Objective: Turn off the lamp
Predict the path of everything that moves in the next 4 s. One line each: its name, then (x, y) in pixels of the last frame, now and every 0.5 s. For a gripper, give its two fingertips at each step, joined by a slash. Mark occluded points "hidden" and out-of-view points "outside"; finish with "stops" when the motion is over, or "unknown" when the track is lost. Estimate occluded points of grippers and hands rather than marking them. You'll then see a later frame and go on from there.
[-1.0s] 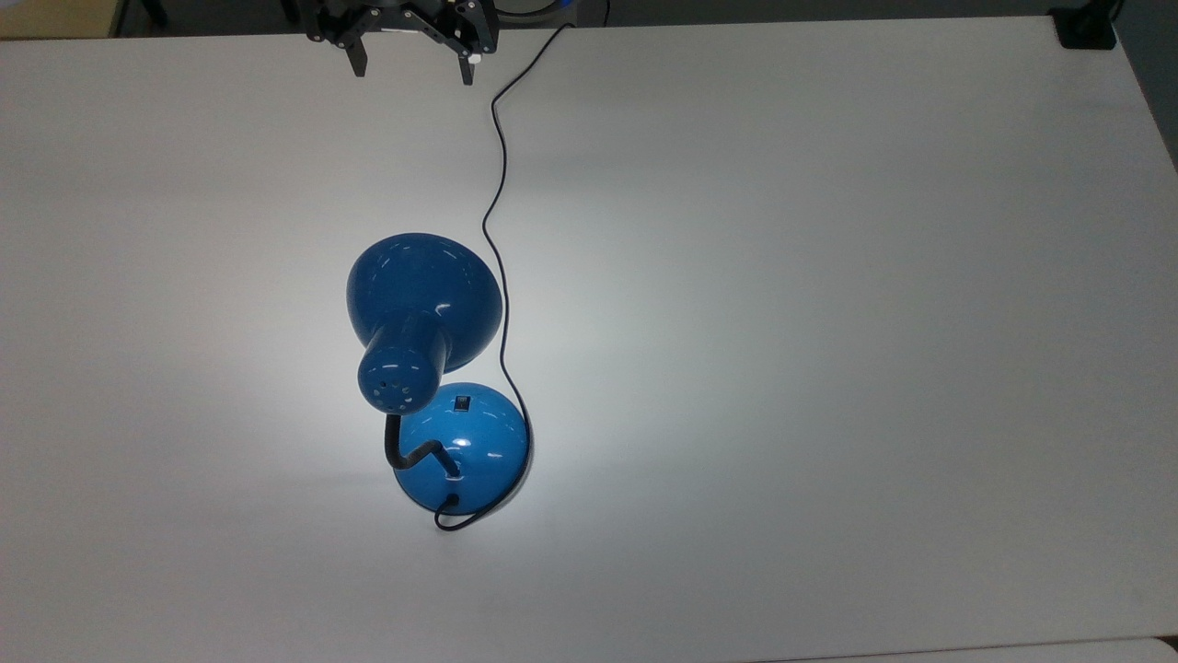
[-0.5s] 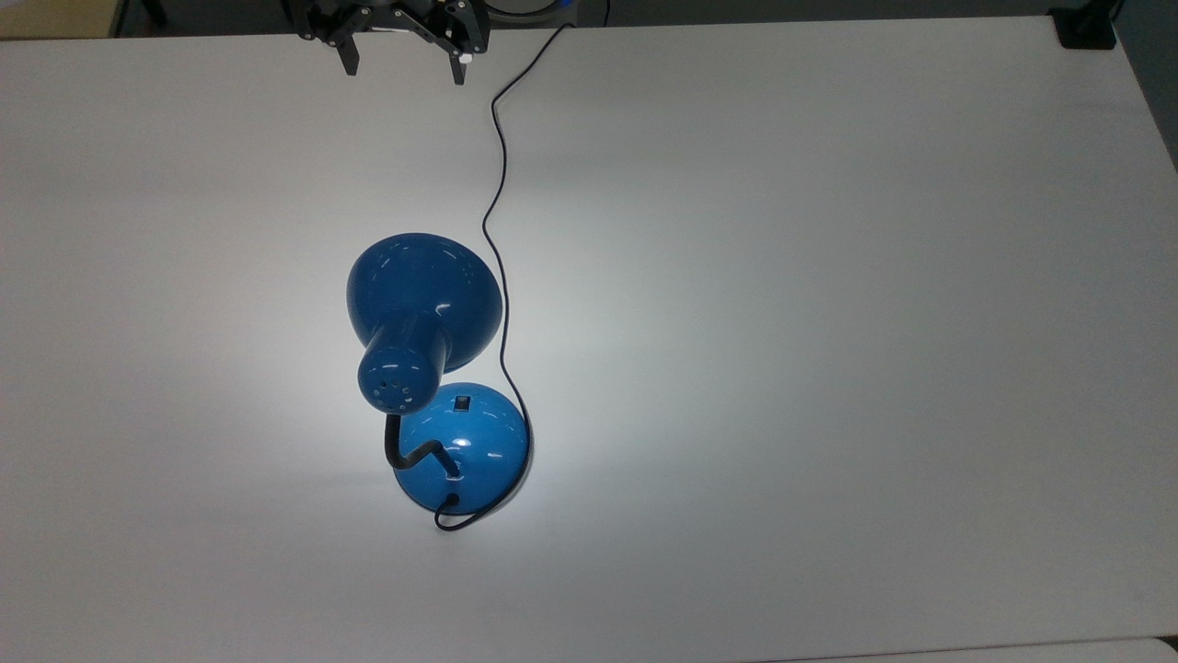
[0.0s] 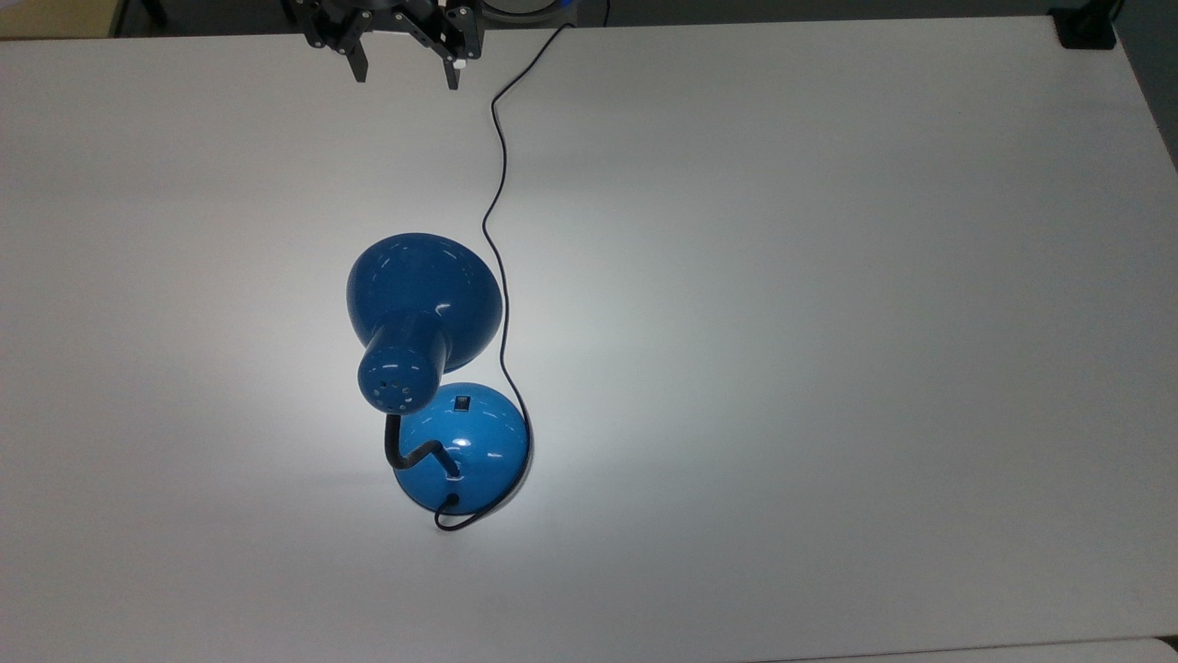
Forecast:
gripper: (368, 74)/(452, 80) (412, 110)/(417, 109) (413, 239)/(414, 239) (437, 336)/(438, 336) (454, 377)/(455, 377) (468, 391)/(469, 391) stops

